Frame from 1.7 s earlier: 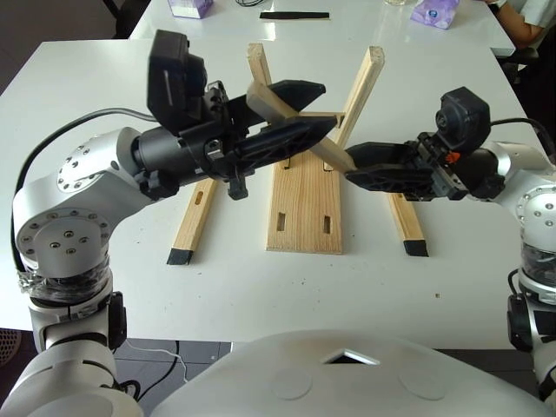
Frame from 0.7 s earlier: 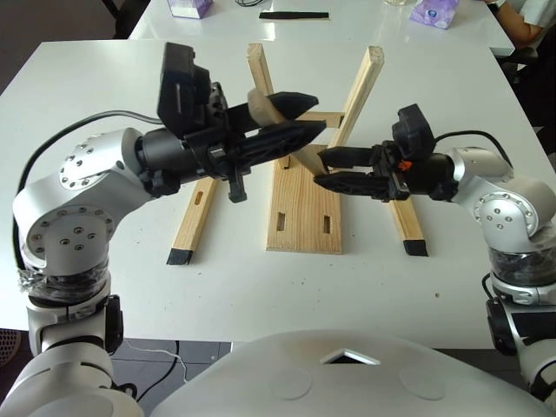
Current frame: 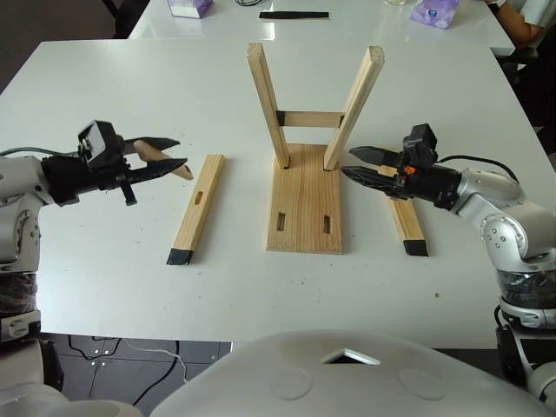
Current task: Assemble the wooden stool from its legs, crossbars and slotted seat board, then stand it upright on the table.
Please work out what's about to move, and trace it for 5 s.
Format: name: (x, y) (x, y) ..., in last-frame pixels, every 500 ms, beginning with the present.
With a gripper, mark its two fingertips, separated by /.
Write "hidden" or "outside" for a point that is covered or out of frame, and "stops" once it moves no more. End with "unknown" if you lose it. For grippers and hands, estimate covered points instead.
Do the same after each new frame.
short wooden crossbar: (163, 160) (173, 178) (183, 193) (189, 196) (195, 199) (193, 191) (191, 182) (186, 178) stops
wooden leg with black-taped tip: (196, 209) (197, 209) (199, 211) (203, 217) (208, 224) (206, 216) (204, 208) (203, 203) stops
left gripper: (180, 142)/(188, 160) (190, 163)/(195, 181) (200, 180)/(203, 198) (207, 181)/(211, 197) (214, 182)/(218, 196) (209, 178)/(218, 194) (204, 174)/(217, 191) (197, 149)/(215, 168) (178, 89)/(201, 110) (169, 68)/(193, 85) (199, 110)/(220, 125)
right gripper: (348, 150)/(341, 169) (346, 155)/(338, 172) (343, 159)/(335, 176) (341, 163)/(332, 180) (338, 167)/(329, 184) (338, 164)/(330, 182) (339, 161)/(330, 180) (338, 158)/(329, 177) stops

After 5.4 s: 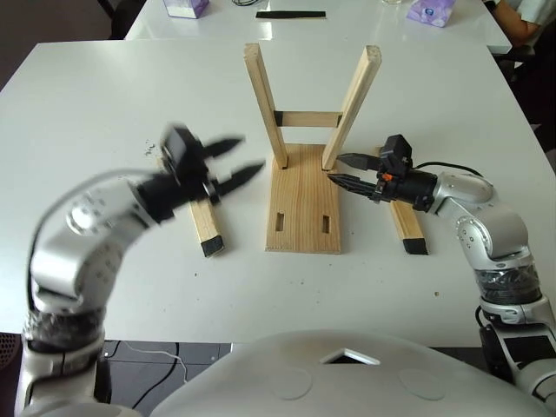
short wooden crossbar: (179, 180) (184, 179) (174, 178) (181, 179) (159, 143) (109, 24) (183, 46) (210, 66) (215, 57) (260, 121) (305, 184)
wooden leg with black-taped tip: (199, 203) (198, 205) (189, 205) (191, 204) (191, 169) (224, 50) (321, 79) (354, 92) (351, 87) (364, 133) (376, 178)
left gripper: (244, 139)/(265, 162) (217, 216)/(233, 237) (165, 182)/(188, 203) (165, 210)/(193, 221) (178, 174)/(199, 181) (198, 78)/(222, 95) (269, 109)/(292, 143) (287, 129)/(309, 166) (283, 119)/(303, 162) (260, 138)/(281, 173) (237, 157)/(258, 183)
right gripper: (336, 157)/(328, 175) (343, 161)/(333, 178) (351, 168)/(341, 185) (352, 163)/(342, 179) (349, 147)/(340, 166) (344, 94)/(338, 128) (321, 96)/(314, 152) (326, 117)/(302, 159) (320, 111)/(297, 148) (340, 150)/(324, 180) (361, 189)/(350, 212)

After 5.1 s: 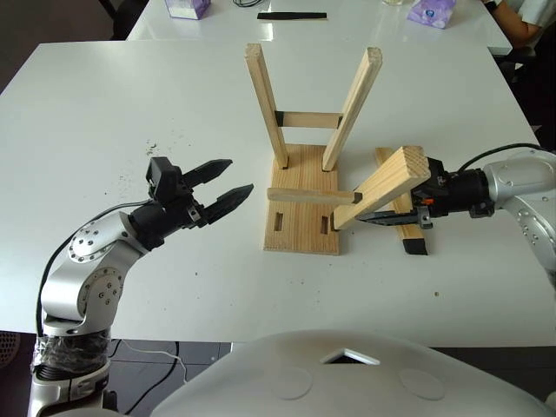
short wooden crossbar: (314, 196) (308, 191) (304, 189) (305, 194) stops
wooden leg with black-taped tip: (379, 188) (371, 185) (364, 186) (365, 191) stops
wooden leg with black-taped tip: (401, 202) (401, 202) (401, 202) (401, 202) (401, 202) (401, 202) (401, 202) (402, 200) (400, 178) (389, 80) (367, 40)
left gripper: (232, 161)/(254, 185) (231, 161)/(253, 184) (230, 163)/(251, 184) (233, 167)/(255, 188) (233, 173)/(255, 193) (225, 182)/(248, 199) (218, 190)/(242, 206) (184, 171)/(212, 182) (168, 127)/(202, 130) (291, 47)/(328, 52) (380, 0)/(417, 1)
right gripper: (365, 196)/(355, 218) (357, 194)/(347, 215) (352, 193)/(341, 213) (356, 196)/(348, 217) (369, 199)/(358, 219) (392, 202)/(372, 217) (416, 204)/(385, 215) (422, 206)/(394, 214) (417, 187)/(397, 199) (411, 91)/(396, 128) (402, 55)/(396, 110)

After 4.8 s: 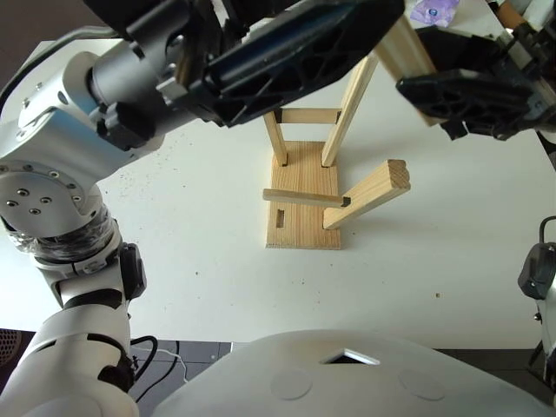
short wooden crossbar: (307, 198) (307, 198) (307, 198) (307, 198) (307, 198) (308, 198) (311, 195) (309, 192) (307, 189) (305, 186) (303, 184)
wooden leg with black-taped tip: (366, 195) (366, 195) (366, 195) (366, 195) (366, 195) (367, 194) (371, 191) (368, 188) (365, 184) (363, 181) (360, 180)
wooden leg with black-taped tip: (382, 22) (351, 48) (326, 56) (228, 64) (111, 73) (212, 180) (236, 201) (233, 196) (231, 191) (229, 186) (230, 183)
left gripper: (365, 0)/(404, 4) (375, 4)/(405, 20) (362, 11)/(380, 56) (254, 28)/(273, 67) (122, 49)/(144, 71) (226, 161)/(237, 186) (251, 182)/(261, 209) (249, 178)/(257, 207) (247, 175)/(253, 204) (245, 172)/(250, 201) (248, 170)/(251, 199)
right gripper: (407, 33)/(396, 85) (400, 71)/(395, 127) (398, 94)/(392, 151) (411, 76)/(403, 123) (427, 48)/(417, 82) (415, 63)/(404, 94) (405, 70)/(395, 102) (402, 78)/(392, 109) (399, 85)/(389, 117) (396, 92)/(386, 125) (394, 98)/(384, 131)

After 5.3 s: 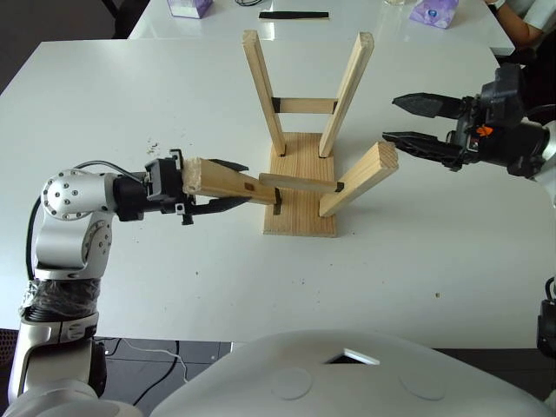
short wooden crossbar: (301, 183) (293, 187) (287, 189) (294, 186) (302, 175) (302, 157) (305, 149) (311, 148) (314, 146) (317, 142) (319, 138)
wooden leg with black-taped tip: (358, 180) (349, 178) (343, 177) (350, 174) (358, 163) (353, 136) (353, 129) (359, 134) (363, 133) (366, 129) (366, 123)
wooden leg with black-taped tip: (231, 182) (225, 186) (223, 189) (235, 184) (247, 173) (254, 162) (256, 157) (264, 149) (268, 150) (273, 149) (276, 144)
slotted wooden seat board: (301, 183) (292, 186) (286, 188) (291, 186) (297, 179) (299, 166) (296, 162) (301, 162) (304, 160) (306, 158) (308, 154)
long wooden stool leg: (264, 93) (246, 99) (233, 103) (241, 101) (247, 96) (241, 91) (235, 88) (248, 83) (252, 82) stops
long wooden stool leg: (347, 95) (328, 95) (315, 95) (322, 93) (326, 86) (313, 71) (307, 69) (319, 70) (323, 70) stops
wooden crossbar with black-taped ends: (305, 105) (287, 109) (274, 111) (282, 108) (287, 102) (278, 90) (273, 88) (284, 86) (287, 85) stops
left gripper: (249, 169)/(252, 198) (244, 173)/(247, 201) (242, 176)/(244, 204) (254, 172)/(255, 199) (262, 161)/(268, 185) (266, 149)/(274, 170) (268, 144)/(276, 166) (276, 138)/(283, 159) (281, 139)/(288, 161) (285, 137)/(292, 158) (287, 133)/(295, 152)
right gripper: (392, 102)/(382, 136) (391, 105)/(381, 139) (390, 108)/(380, 142) (390, 109)/(381, 142) (400, 101)/(389, 133) (380, 121)/(370, 154) (357, 128)/(351, 163) (315, 61)/(301, 96) (307, 89)/(287, 111) (303, 96)/(279, 109) (300, 28)/(270, 42)

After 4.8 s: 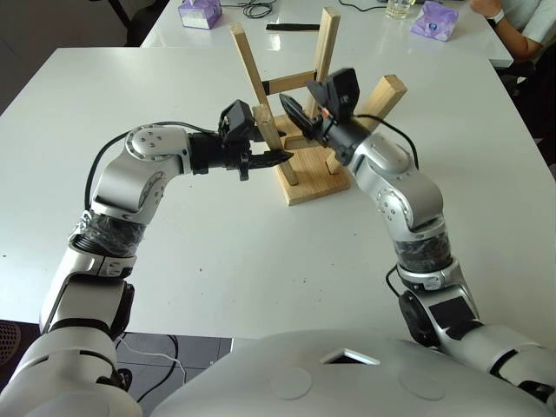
short wooden crossbar: (319, 139) (319, 139) (318, 139) (318, 136) (316, 135) (313, 139) (310, 142) (311, 142) (349, 162) (353, 162) (349, 156)
wooden leg with black-taped tip: (366, 124) (365, 122) (364, 120) (364, 116) (360, 113) (358, 117) (356, 120) (355, 118) (384, 135) (387, 134) (384, 129)
wooden leg with black-taped tip: (275, 145) (277, 143) (277, 142) (278, 140) (275, 138) (272, 141) (269, 145) (270, 147) (313, 180) (318, 180) (313, 172)
slotted wooden seat board: (308, 155) (308, 154) (307, 152) (307, 149) (305, 148) (303, 150) (300, 153) (299, 153) (309, 176) (310, 176) (308, 171)
long wooden stool leg: (255, 80) (254, 80) (253, 80) (253, 76) (249, 73) (246, 74) (242, 77) (238, 80) (240, 110) (242, 111) (243, 104)
long wooden stool leg: (322, 67) (320, 66) (318, 66) (317, 63) (315, 58) (316, 58) (313, 58) (307, 57) (310, 77) stops
wooden crossbar with black-taped ends: (289, 83) (288, 82) (287, 81) (287, 78) (284, 74) (283, 74) (278, 76) (273, 78) (280, 103) (281, 104) (281, 99)
left gripper: (287, 134)/(294, 154) (288, 132)/(295, 151) (288, 131)/(296, 150) (288, 129)/(296, 148) (285, 128)/(294, 148) (283, 131)/(291, 152) (280, 135)/(289, 155) (281, 136)/(291, 156) (325, 171)/(337, 200) (295, 174)/(311, 203) (255, 168)/(275, 195)
right gripper: (305, 82)/(280, 94) (296, 39)/(269, 56) (297, 94)/(276, 112) (300, 89)/(278, 106) (382, 35)/(354, 47) (383, 48)/(355, 62) (380, 63)/(352, 78) (378, 69)/(352, 84) (382, 82)/(358, 97) (393, 124)/(374, 143) (404, 163)/(390, 186)

